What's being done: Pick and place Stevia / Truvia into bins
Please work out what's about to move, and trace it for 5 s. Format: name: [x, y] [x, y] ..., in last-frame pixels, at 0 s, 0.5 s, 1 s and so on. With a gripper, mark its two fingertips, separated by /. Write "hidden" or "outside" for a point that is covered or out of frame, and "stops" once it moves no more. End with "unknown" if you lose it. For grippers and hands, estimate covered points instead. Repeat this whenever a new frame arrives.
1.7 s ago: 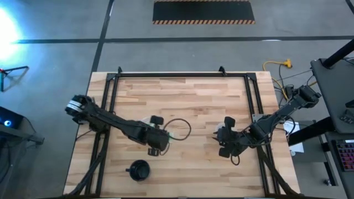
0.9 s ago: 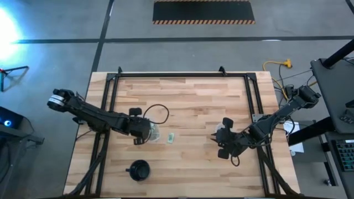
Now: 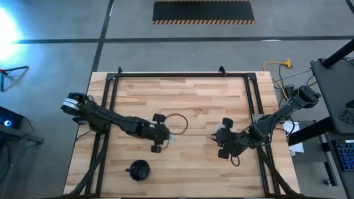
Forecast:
robot's left gripper: [168, 132]/[167, 137] [175, 136]/[173, 141] [175, 132]/[174, 140] [172, 131]/[173, 139] [171, 134]/[171, 143] [174, 140]/[171, 148] [170, 138]/[171, 147] [170, 139]/[170, 148] [170, 140]/[169, 149] [173, 141]/[171, 149] [172, 144]/[172, 147]

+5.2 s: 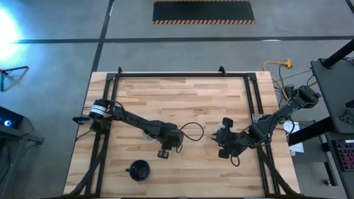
robot's left gripper: [172, 144]/[172, 146] [171, 142]/[171, 142] [167, 134]/[167, 134] [154, 129]/[154, 129] [149, 128]/[149, 130] [156, 125]/[155, 131] [160, 105]/[160, 112] [145, 100]/[147, 107] [136, 102]/[137, 108] [135, 106]/[136, 112] [139, 112]/[139, 118]
robot's right gripper: [212, 138]/[212, 135] [212, 138]/[212, 135] [212, 137]/[212, 135] [212, 138]/[212, 135] [212, 137]/[212, 135] [208, 131]/[208, 129] [209, 127]/[209, 125] [222, 110]/[222, 108] [225, 109]/[225, 108] [225, 112]/[225, 111] [226, 113]/[226, 111]

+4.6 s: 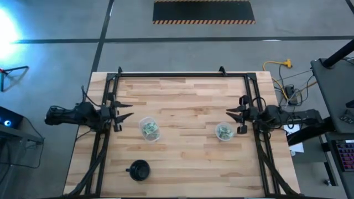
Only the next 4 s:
robot's left gripper: [135, 107]/[136, 113] [140, 114]/[140, 120] stops

